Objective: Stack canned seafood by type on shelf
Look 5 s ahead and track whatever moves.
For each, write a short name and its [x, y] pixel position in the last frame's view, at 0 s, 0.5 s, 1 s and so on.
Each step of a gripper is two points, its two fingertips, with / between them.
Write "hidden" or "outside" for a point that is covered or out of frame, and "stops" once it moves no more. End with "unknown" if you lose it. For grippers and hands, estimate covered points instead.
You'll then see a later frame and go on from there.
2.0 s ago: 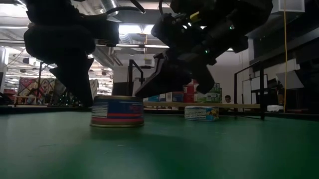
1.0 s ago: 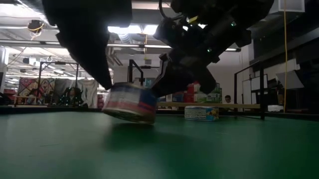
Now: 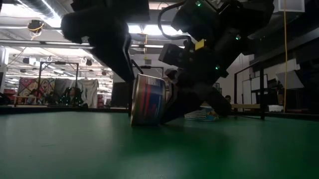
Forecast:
navy and red tuna can: [149, 100] [147, 100] [146, 100] [145, 100] [143, 100] [141, 100] [142, 97] [161, 78] [180, 61] [178, 63] [178, 66]
robot's left gripper: [132, 81]/[130, 82] [141, 75]/[128, 84] [153, 72]/[135, 84] [159, 74]/[141, 85] [159, 80]/[143, 87] [158, 86]/[143, 90] [149, 91]/[137, 91] [157, 79]/[154, 74] [176, 59]/[181, 49] [172, 61]/[179, 53] [170, 66]/[177, 59]
robot's right gripper: [161, 121]/[161, 121] [166, 118]/[166, 118] [181, 108]/[181, 108] [169, 96]/[169, 96] [164, 92]/[164, 91] [159, 87]/[159, 87] [161, 88]/[161, 88] [190, 57]/[190, 57] [211, 33]/[211, 33] [210, 33]/[210, 33] [194, 45]/[195, 45]

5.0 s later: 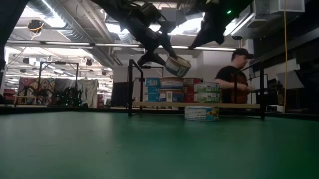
robot's left gripper: [170, 66]/[177, 59] [170, 67]/[177, 60] [171, 66]/[177, 58] [168, 68]/[174, 62] [170, 67]/[177, 60] [172, 66]/[179, 59] [172, 66]/[179, 59] [170, 68]/[180, 58] [166, 70]/[176, 61] [166, 59]/[175, 50] [177, 40]/[182, 31]
robot's right gripper: [194, 45]/[195, 45] [186, 49]/[186, 49] [187, 49]/[187, 49] [187, 49]/[187, 49] [185, 49]/[185, 49] [184, 50]/[184, 50] [181, 56]/[181, 56] [181, 56]/[181, 56] [181, 56]/[182, 56] [188, 50]/[188, 50] [216, 45]/[216, 45]

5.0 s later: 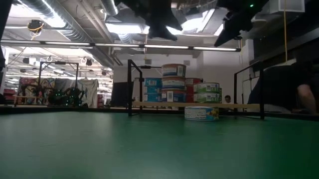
light blue tuna can: [201, 113] [201, 113] [201, 113] [201, 113] [203, 113] [205, 113] [208, 111] [211, 108] [215, 104] [217, 102] [223, 102]
robot's left gripper: [177, 40]/[182, 31] [191, 30]/[192, 16] [189, 80]/[192, 78] [185, 101]/[185, 101] [181, 114]/[181, 114] [189, 111]/[189, 111] [193, 108]/[193, 108] [196, 105]/[196, 105] [204, 92]/[204, 92] [207, 88]/[207, 88] [208, 90]/[208, 90]
robot's right gripper: [216, 45]/[216, 45] [226, 45]/[226, 45] [225, 77]/[225, 77] [223, 93]/[223, 93] [219, 109]/[219, 109] [219, 114]/[219, 114] [222, 117]/[222, 117] [223, 119]/[223, 118] [224, 119]/[224, 119] [224, 120]/[224, 120] [217, 114]/[217, 114]

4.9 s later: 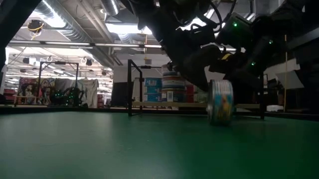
light blue tuna can: [220, 102] [237, 100] [254, 98] [246, 99] [238, 100] [233, 100] [235, 100] [221, 100] [188, 76] [168, 56] [162, 52]
robot's left gripper: [208, 90]/[208, 90] [202, 65]/[202, 65] [191, 49]/[192, 48] [181, 53]/[181, 52] [165, 61]/[165, 61] [162, 62]/[162, 62] [159, 64]/[159, 64] [165, 53]/[165, 53] [155, 19]/[155, 19] [155, 24]/[154, 22] [155, 33]/[153, 33]
robot's right gripper: [217, 114]/[217, 114] [224, 116]/[224, 116] [268, 59]/[267, 59] outside/[267, 7] [283, 30]/[221, 32] [249, 63]/[205, 56] [256, 93]/[214, 83] [234, 91]/[218, 87] [202, 78]/[194, 71] [176, 48]/[174, 43] [172, 50]/[172, 45]

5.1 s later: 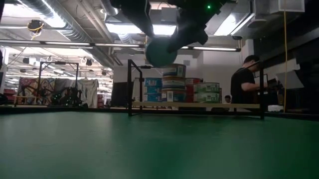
light blue tuna can: [161, 52] [158, 48] [156, 45] [155, 45] [158, 45] [156, 61] [155, 65] [155, 68] [156, 69] [157, 70] [154, 72]
robot's left gripper: [155, 36]/[152, 37] [155, 38]/[153, 39] [154, 38]/[153, 39] [154, 38]/[153, 40] [157, 39]/[158, 42] [156, 55]/[156, 60] [156, 62]/[155, 67] [157, 64]/[156, 68] [158, 64]/[157, 70] [157, 62]/[155, 69] [152, 66]/[149, 72]
robot's right gripper: [170, 48]/[170, 44] [163, 41]/[165, 38] [163, 42]/[165, 38] [173, 44]/[174, 37] [211, 33]/[211, 32] [231, 40]/[228, 40] [243, 58]/[241, 57] stops

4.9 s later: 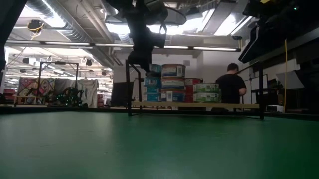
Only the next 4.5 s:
robot's left gripper: [151, 66]/[149, 72] [154, 60]/[152, 67] [156, 36]/[156, 38] [122, 14]/[122, 14] [110, 28]/[110, 28] [91, 38]/[91, 38] [85, 41]/[85, 41] stops
robot's right gripper: [244, 60]/[242, 59] [244, 60]/[242, 59] [249, 37]/[246, 40] [263, 15]/[256, 27] [261, 19]/[249, 32] [259, 42]/[252, 45] [262, 53]/[261, 53] [267, 54]/[266, 54] [280, 41]/[279, 41] [272, 45]/[272, 45]

